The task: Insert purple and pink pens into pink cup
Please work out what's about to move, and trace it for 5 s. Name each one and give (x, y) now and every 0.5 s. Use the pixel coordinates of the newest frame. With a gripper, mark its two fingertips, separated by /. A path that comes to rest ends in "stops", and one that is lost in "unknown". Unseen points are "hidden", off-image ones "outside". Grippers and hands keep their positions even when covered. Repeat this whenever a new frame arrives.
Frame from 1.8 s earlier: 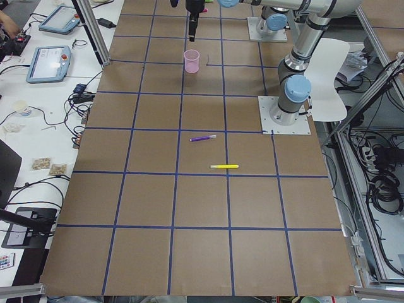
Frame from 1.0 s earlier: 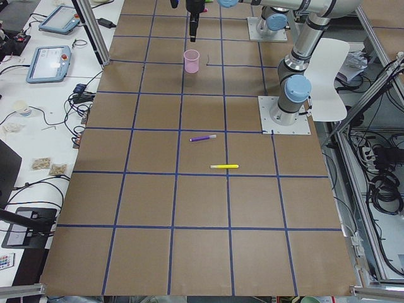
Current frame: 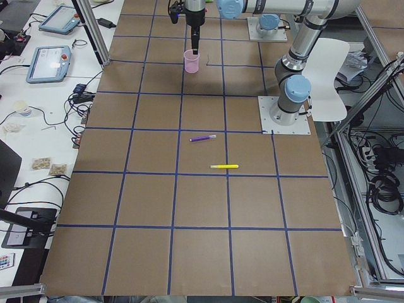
purple pen: (203, 138) (203, 138) (203, 138) (203, 138) (203, 138) (203, 138) (203, 138) (202, 135) (199, 128) (196, 121) (196, 113)
pink pen: (199, 11) (199, 11) (199, 11) (199, 11) (199, 11) (199, 11) (199, 11) (199, 11) hidden hidden (190, 3)
robot's left gripper: (195, 51)/(197, 38) (198, 94)/(195, 80) (196, 127)/(192, 113) (197, 140)/(194, 125) (200, 143)/(197, 129) (200, 144)/(197, 132) (200, 144)/(198, 134) (200, 141)/(199, 138) (195, 138)/(195, 136) (193, 128)/(192, 125) (193, 116)/(192, 113)
robot's right gripper: outside outside outside (204, 5)/outside (206, 10)/(198, 5) (207, 12)/(200, 8) (207, 14)/(201, 10) (207, 14)/(203, 12) (206, 9)/(205, 8) outside outside

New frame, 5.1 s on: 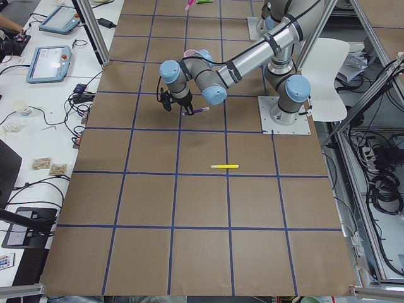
purple pen: (196, 111) (196, 109) (196, 108) (196, 107) (196, 107) (196, 106) (195, 104) (192, 93) (186, 74) (181, 54) (183, 53)
pink pen: (190, 3) (192, 18) (194, 33) (194, 45) (193, 51) hidden hidden (193, 58) stops
robot's left gripper: (193, 115)/(192, 112) (192, 111)/(191, 108) (192, 110)/(191, 108) (192, 110)/(191, 108) (192, 110)/(191, 107) (192, 110)/(191, 107) (192, 109)/(191, 106) (189, 100)/(188, 97) (180, 67)/(180, 65) (178, 41)/(178, 39) (180, 41)/(180, 39)
robot's right gripper: outside (198, 15)/(196, 14) (200, 27)/(197, 26) (200, 36)/(197, 35) (201, 41)/(198, 40) (202, 44)/(199, 43) (203, 42)/(193, 39) (197, 22)/(184, 15) outside outside outside

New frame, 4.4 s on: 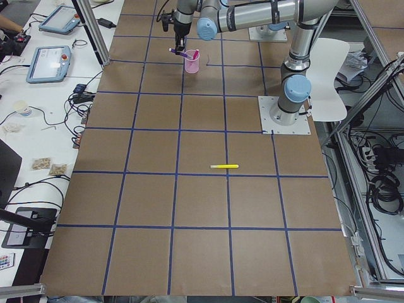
purple pen: (181, 54) (183, 53) (185, 52) (187, 51) (187, 54) (189, 57) stops
robot's left gripper: (177, 44)/(177, 42) (180, 40)/(179, 38) (181, 46)/(181, 44) (183, 50)/(183, 48) (185, 54)/(185, 52) (185, 55)/(185, 53) (186, 57)/(186, 52) (183, 54)/(182, 46) (173, 55)/(171, 44) (177, 55)/(176, 42) (188, 44)/(189, 32)

